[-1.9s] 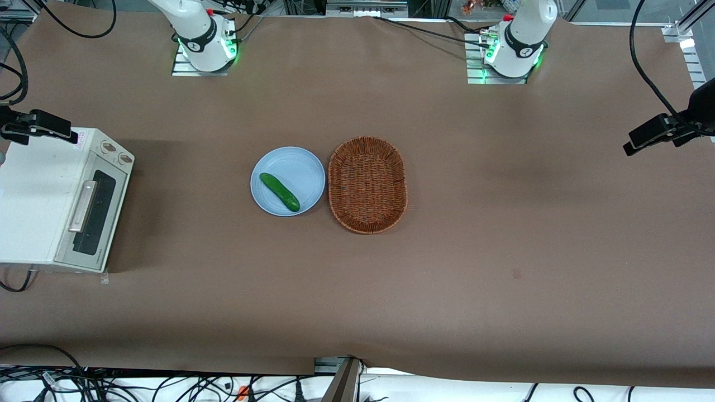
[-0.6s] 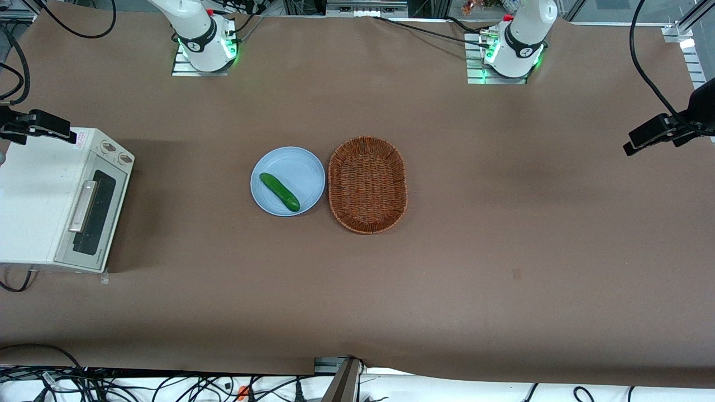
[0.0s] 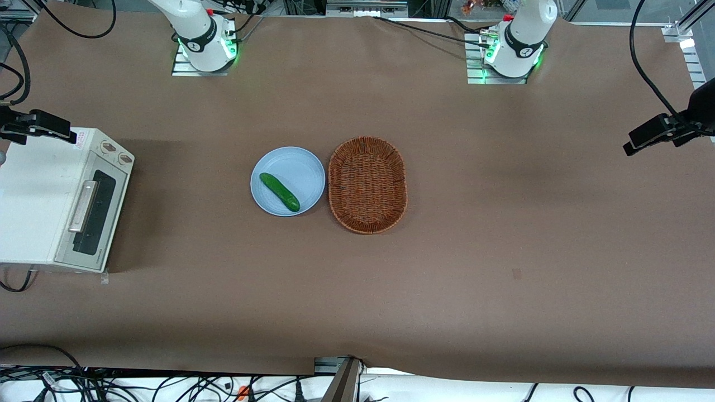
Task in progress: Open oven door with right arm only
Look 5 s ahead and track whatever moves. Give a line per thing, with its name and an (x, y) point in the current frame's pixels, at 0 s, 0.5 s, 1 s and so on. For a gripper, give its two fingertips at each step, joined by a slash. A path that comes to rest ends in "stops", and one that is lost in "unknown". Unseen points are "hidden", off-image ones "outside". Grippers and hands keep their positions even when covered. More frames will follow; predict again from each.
gripper: (28, 140)/(73, 139) (28, 140)/(73, 139) (25, 140)/(73, 139) (36, 143)/(85, 141) (43, 146)/(90, 143) (56, 151)/(102, 148) (61, 152)/(106, 149) (82, 160)/(123, 156) (104, 172)/(126, 170) (110, 185)/(111, 185) (80, 193)/(81, 193)

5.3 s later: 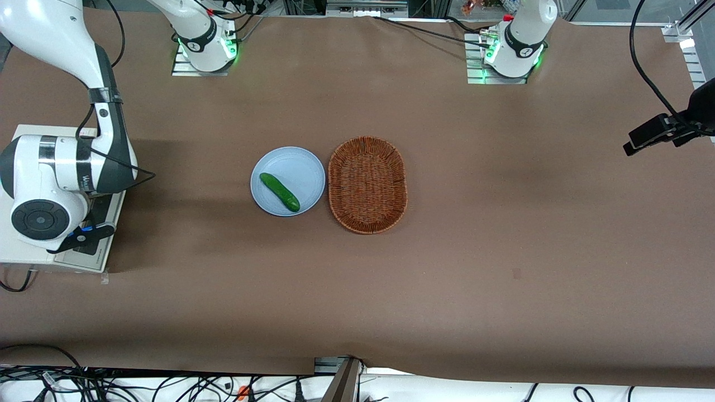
oven door with glass window: (92, 211) (92, 211) (92, 211) (98, 211) (109, 213) (125, 216) (135, 219) (140, 222) stops
gripper: (78, 194)/(79, 194) (78, 196)/(78, 196) (81, 199)/(81, 199) (103, 201)/(103, 201) (135, 208)/(135, 208) (162, 216)/(162, 216) (173, 220)/(174, 220) (174, 219)/(174, 219) (176, 209)/(176, 209) (170, 210)/(171, 210) (138, 196)/(139, 196)

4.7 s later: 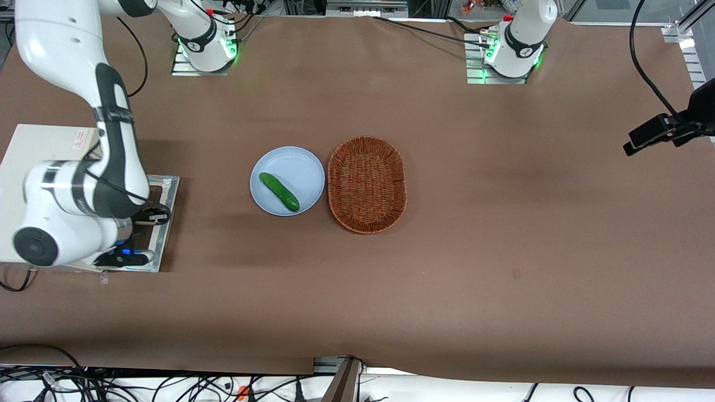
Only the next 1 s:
gripper: (160, 210)/(160, 210) (119, 182)/(126, 182) (66, 145)/(96, 143)

